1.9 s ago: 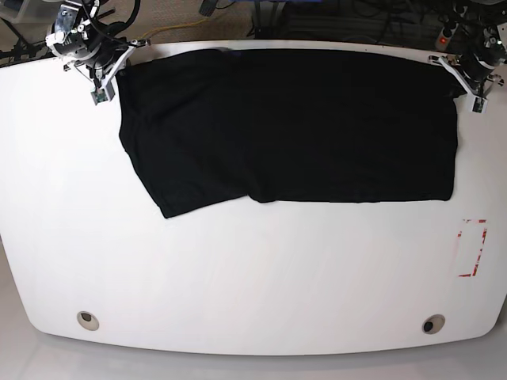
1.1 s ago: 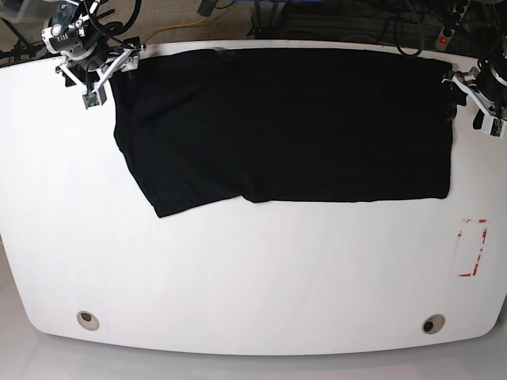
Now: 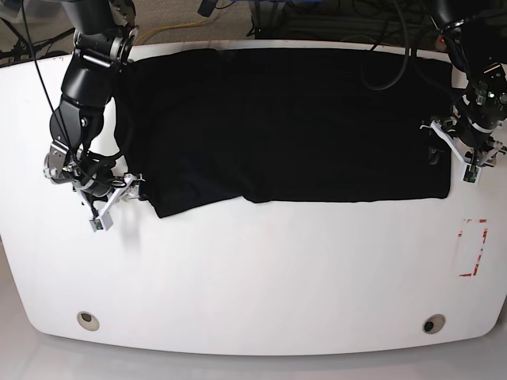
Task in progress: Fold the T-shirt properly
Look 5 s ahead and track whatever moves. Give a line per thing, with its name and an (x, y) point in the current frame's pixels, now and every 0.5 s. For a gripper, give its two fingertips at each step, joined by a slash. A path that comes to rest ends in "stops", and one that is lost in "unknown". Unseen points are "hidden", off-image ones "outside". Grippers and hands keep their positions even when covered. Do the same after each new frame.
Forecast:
black T-shirt with sun print: (279, 127) (279, 127) (279, 127) (279, 127) (279, 126) (278, 126) (277, 125) (276, 124) (276, 117) (276, 108) (276, 108)
robot's left gripper: (461, 175)/(434, 167) (459, 175)/(434, 170) (481, 195)/(449, 200) (463, 197)/(433, 203) (439, 201)/(424, 202) (428, 202)/(427, 202) (429, 216)/(428, 216) (437, 187)/(436, 187) (445, 160)/(444, 160) (461, 142)/(434, 132) (474, 152)/(446, 144)
robot's right gripper: (145, 199)/(118, 201) (178, 207)/(151, 210) (174, 210)/(167, 211) (172, 210)/(170, 210) (169, 209)/(168, 209) (158, 220)/(157, 220) (135, 226)/(134, 226) (125, 186)/(123, 186) (126, 131)/(125, 132) (137, 108)/(108, 117) (147, 124)/(118, 132)

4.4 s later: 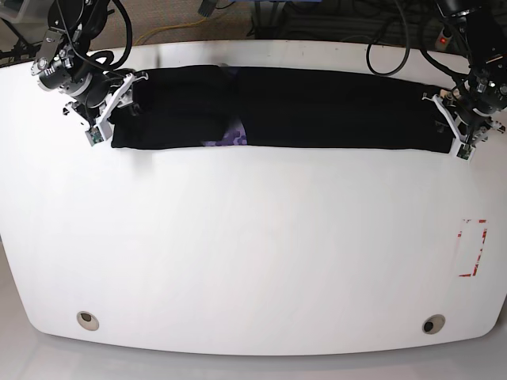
black T-shirt with sun print: (276, 108) (276, 108) (276, 108) (274, 109) (271, 109) (262, 117) (243, 120) (227, 120) (224, 120) stops
robot's left gripper: (453, 142)/(440, 137) (474, 159)/(446, 151) (468, 131)/(444, 129) (455, 123)/(429, 122) (426, 119)/(424, 119) (416, 138)/(413, 137) (328, 143)/(325, 141) (282, 136)/(279, 132) (256, 143)/(238, 114) (333, 162)/(311, 140) (331, 130)/(327, 127)
robot's right gripper: (138, 113)/(122, 118) (138, 123)/(107, 131) (171, 101)/(152, 105) (166, 102)/(146, 106) (166, 102)/(145, 107) (166, 102)/(146, 107) (168, 102)/(148, 107) (168, 104)/(148, 108) (169, 104)/(149, 108) (136, 126)/(106, 129) (118, 118)/(96, 110)

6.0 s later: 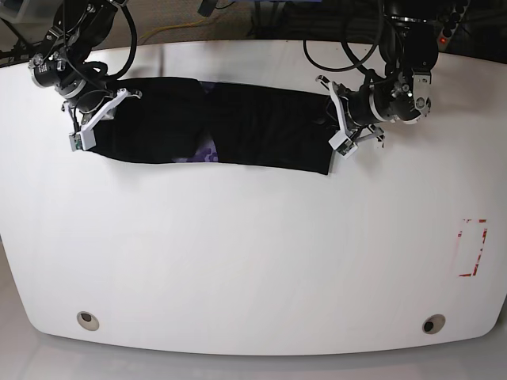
black T-shirt with sun print: (212, 124) (215, 135) (246, 147) (259, 150) (265, 148) (265, 148) (265, 148) (266, 148) (267, 150) (268, 154) (265, 157)
robot's left gripper: (320, 127)/(316, 124) (306, 130)/(303, 126) (304, 127)/(300, 124) (309, 128)/(305, 124) (309, 128)/(305, 125) (311, 145)/(307, 141) (346, 150)/(342, 146) (371, 139)/(367, 136) (336, 137)/(332, 134) (329, 144)/(325, 142) (327, 136)/(323, 134)
robot's right gripper: (126, 128)/(123, 128) (158, 143)/(155, 144) (218, 166)/(215, 168) (252, 170)/(238, 178) (288, 174)/(275, 182) (274, 160)/(238, 188) (251, 146)/(222, 168) (257, 148)/(253, 151) (272, 157)/(268, 161) (301, 162)/(297, 166) (310, 161)/(292, 178)

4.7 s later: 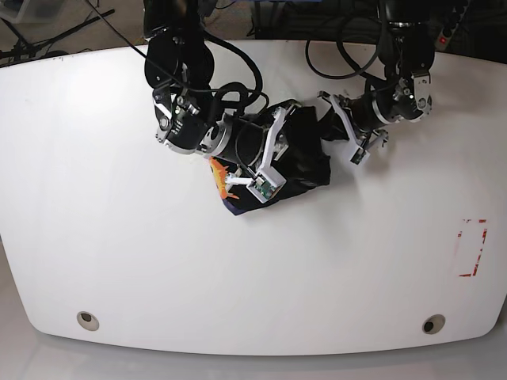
black T-shirt with sun print: (268, 156) (265, 156) (265, 156) (265, 156) (266, 157) (267, 160) (269, 164) (270, 165) (266, 175) (281, 166) (294, 166)
robot's left gripper: (324, 141)/(320, 139) (352, 152)/(348, 150) (411, 160)/(406, 158) (386, 169)/(382, 166) (300, 168)/(295, 164) (304, 148)/(300, 145) (322, 168)/(319, 164) (283, 158)/(279, 154) (294, 169)/(290, 166) (330, 197)/(326, 194) (318, 207)/(306, 197)
robot's right gripper: (311, 171)/(306, 176) (312, 151)/(287, 174) (294, 127)/(279, 141) (292, 128)/(280, 138) (243, 194)/(229, 203) (222, 199)/(210, 204) (203, 205)/(190, 212) (237, 202)/(224, 212) (219, 180)/(208, 189) (247, 145)/(235, 156) (261, 153)/(249, 164)

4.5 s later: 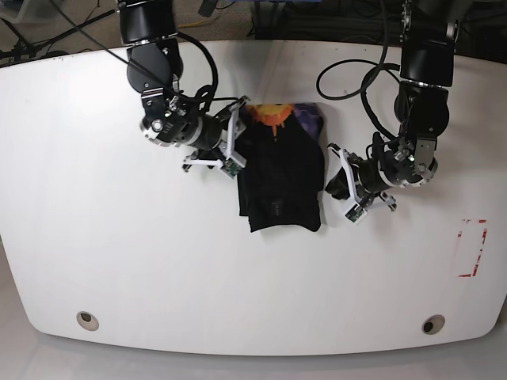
black T-shirt with sun print: (281, 166) (294, 166) (295, 166) (336, 181) (469, 168) (488, 156) (504, 145) stops
robot's left gripper: (330, 197)/(326, 194) (318, 207)/(306, 197) (288, 192)/(260, 175) (332, 188)/(305, 177) (464, 173)/(439, 166) (498, 157)/(475, 147) (456, 186)/(433, 169) (409, 189)/(381, 184) (393, 112)/(364, 110) (388, 23)/(359, 20) outside
robot's right gripper: (247, 145)/(235, 156) (261, 153)/(249, 164) (219, 165)/(206, 175) (198, 170)/(184, 179) (194, 170)/(180, 180) (196, 161)/(181, 171) (196, 170)/(181, 180) (158, 190)/(142, 195) (142, 130)/(127, 132) (157, 51)/(142, 53) outside

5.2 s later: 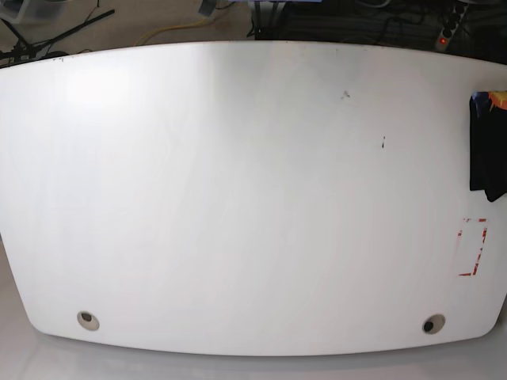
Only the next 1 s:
robot's left gripper: outside outside (359, 2)/(338, 1)
robot's right gripper: outside outside (193, 1)/(181, 1)

